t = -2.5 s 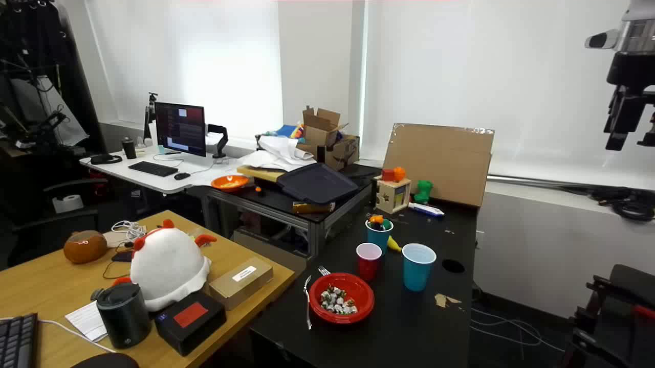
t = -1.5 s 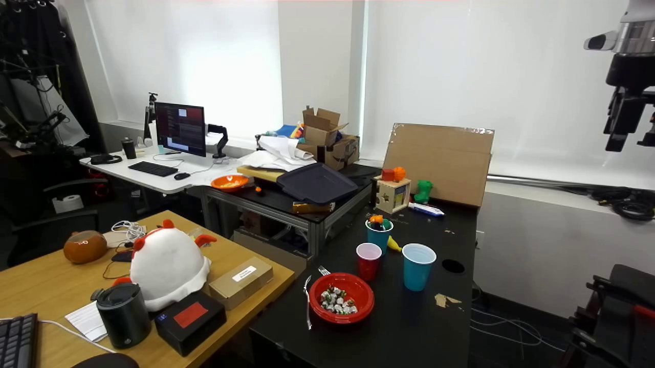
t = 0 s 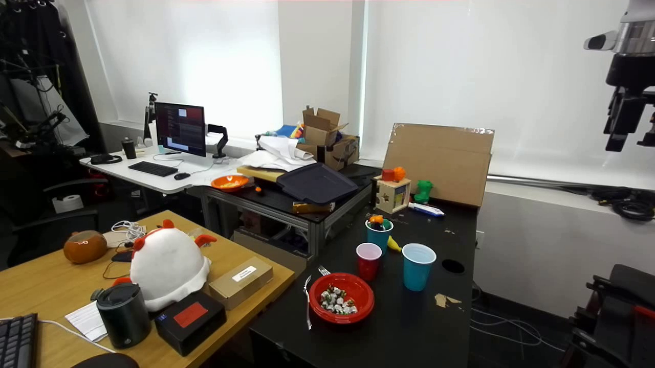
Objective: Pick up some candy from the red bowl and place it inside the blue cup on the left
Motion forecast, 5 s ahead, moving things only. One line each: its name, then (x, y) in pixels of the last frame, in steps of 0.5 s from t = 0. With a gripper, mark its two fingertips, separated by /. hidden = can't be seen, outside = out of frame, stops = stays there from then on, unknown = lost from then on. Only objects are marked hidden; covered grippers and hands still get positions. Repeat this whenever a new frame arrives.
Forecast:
gripper: (608, 134)/(611, 150) (598, 129)/(601, 145) (519, 146)/(525, 161) (461, 176)/(466, 194) (414, 197)/(412, 218) (370, 227)/(360, 249) (351, 240)/(332, 260) (352, 261)/(329, 278) (350, 294)/(323, 307) (345, 300)/(316, 307) (348, 295)/(320, 301)

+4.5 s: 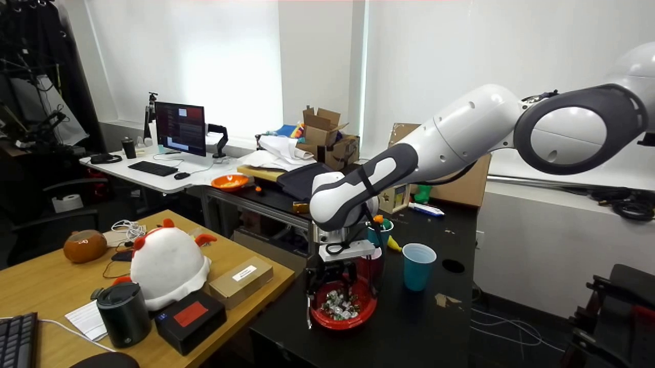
wrapped candies: (339, 306) (346, 303) (346, 303) (346, 303) (346, 303) (346, 305) (347, 309) (349, 313) stops
gripper: (345, 300)/(316, 307) (347, 294)/(320, 300) (327, 287)/(302, 292) (329, 284)/(306, 291) (359, 286)/(338, 296) (366, 306)/(346, 320) (359, 309)/(340, 326) (352, 292)/(335, 309) (355, 301)/(339, 320) (351, 318)/(340, 334) (351, 320)/(347, 326)

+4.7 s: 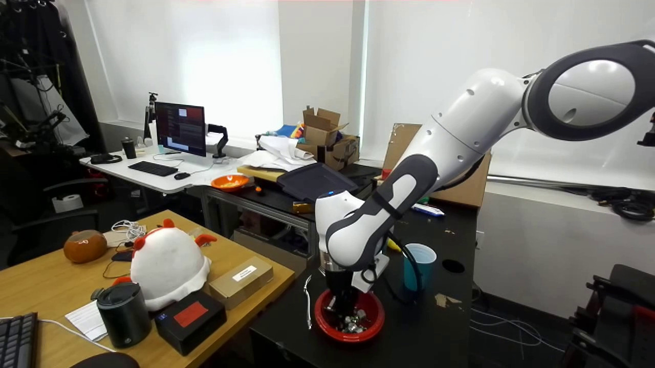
wrapped candies: (347, 318) (349, 312) (358, 285) (373, 255) (403, 219) (429, 218) (434, 237) (426, 242) (422, 248) hidden hidden
gripper: (350, 321)/(342, 332) (356, 315)/(353, 319) (363, 295)/(360, 298) (375, 261)/(372, 264) (409, 222)/(406, 224) (434, 221)/(431, 223) (438, 244)/(436, 246) (429, 250)/(427, 252) (428, 244)/(426, 246) (432, 240)/(423, 248) (424, 238)/(411, 251)

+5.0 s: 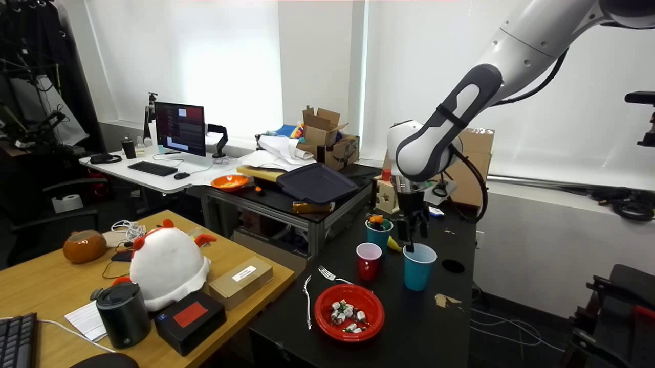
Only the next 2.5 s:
gripper: (424, 238)/(411, 251) (408, 236)/(404, 256) (404, 200)/(403, 221) (406, 163)/(400, 181) (419, 134)/(407, 144) (441, 110)/(423, 116)

